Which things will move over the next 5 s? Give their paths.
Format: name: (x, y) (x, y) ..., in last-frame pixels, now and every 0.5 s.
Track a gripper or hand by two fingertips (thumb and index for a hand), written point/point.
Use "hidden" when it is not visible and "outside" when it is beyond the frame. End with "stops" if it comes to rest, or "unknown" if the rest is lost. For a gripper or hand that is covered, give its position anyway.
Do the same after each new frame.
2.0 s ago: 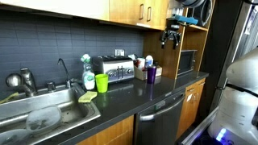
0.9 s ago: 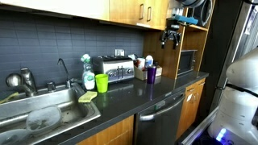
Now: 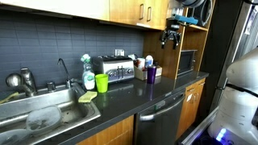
gripper: (174, 49)/(163, 49) (174, 49)/(163, 49) (173, 50)/(163, 49) (167, 51)/(158, 51) (157, 53)/(146, 52) (143, 56)/(130, 54) (135, 59)/(122, 55) (132, 63)/(119, 59) (131, 66)/(119, 61) (131, 64)/(120, 58) (131, 63)/(121, 56)

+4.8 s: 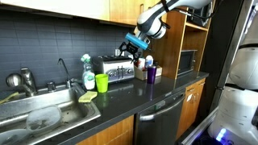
gripper: (131, 63)/(120, 57) (131, 63)/(122, 56) (129, 65)/(122, 58) (126, 64)/(123, 61) (123, 62)/(123, 62) (123, 63)/(123, 63) (123, 66)/(123, 66) (123, 68)/(123, 68) (123, 69)/(123, 69) (123, 70)/(123, 70) (123, 72)/(123, 72)

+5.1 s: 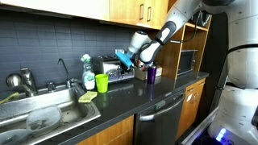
metal faucet handle: (25, 72) (25, 72) (25, 72) (25, 72) (25, 72) (25, 72) (23, 70) (22, 69) stops
human hand: outside outside outside outside outside (27, 51)/(41, 60) (7, 50)/(13, 56) (15, 48)/(28, 56) (25, 81)/(36, 85) (24, 101)/(32, 102) (25, 99)/(33, 100)

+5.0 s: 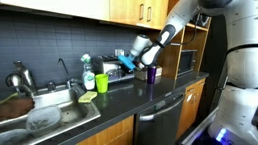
toaster lever: (123, 77) (123, 77) (123, 77) (123, 77) (123, 77) (123, 77) (123, 77) (123, 74) (122, 70) stops
human hand: (25, 99)/(33, 100) (11, 97)/(19, 99) outside outside outside outside outside outside outside outside outside
gripper: (124, 75)/(124, 75) (124, 76)/(124, 76) (124, 76)/(124, 76) (124, 77)/(124, 76) (124, 76)/(124, 76) (124, 76)/(124, 76) (124, 76)/(124, 76) (124, 81)/(124, 81) (123, 80)/(123, 80) (122, 77)/(122, 77) (123, 68)/(123, 68)

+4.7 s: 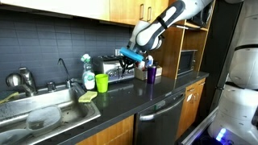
gripper: (123, 72)/(123, 72) (121, 67)/(121, 67) (119, 64)/(119, 64) (118, 63)/(118, 63) (114, 65)/(114, 65) (116, 64)/(116, 64) (118, 65)/(118, 65) (119, 66)/(119, 66) stops

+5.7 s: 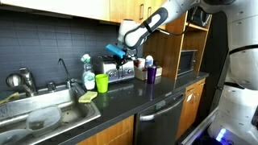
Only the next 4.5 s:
toaster lever: (119, 69) (119, 70) (119, 71) (119, 73) (119, 75) (119, 76) (119, 76) (119, 77) (119, 76) (119, 74)
gripper: (118, 68)/(118, 68) (119, 69)/(119, 69) (119, 70)/(119, 70) (119, 72)/(119, 72) (119, 74)/(119, 74) (119, 75)/(119, 75) (119, 76)/(119, 76) (119, 76)/(119, 76) (119, 75)/(119, 75) (119, 72)/(119, 71)

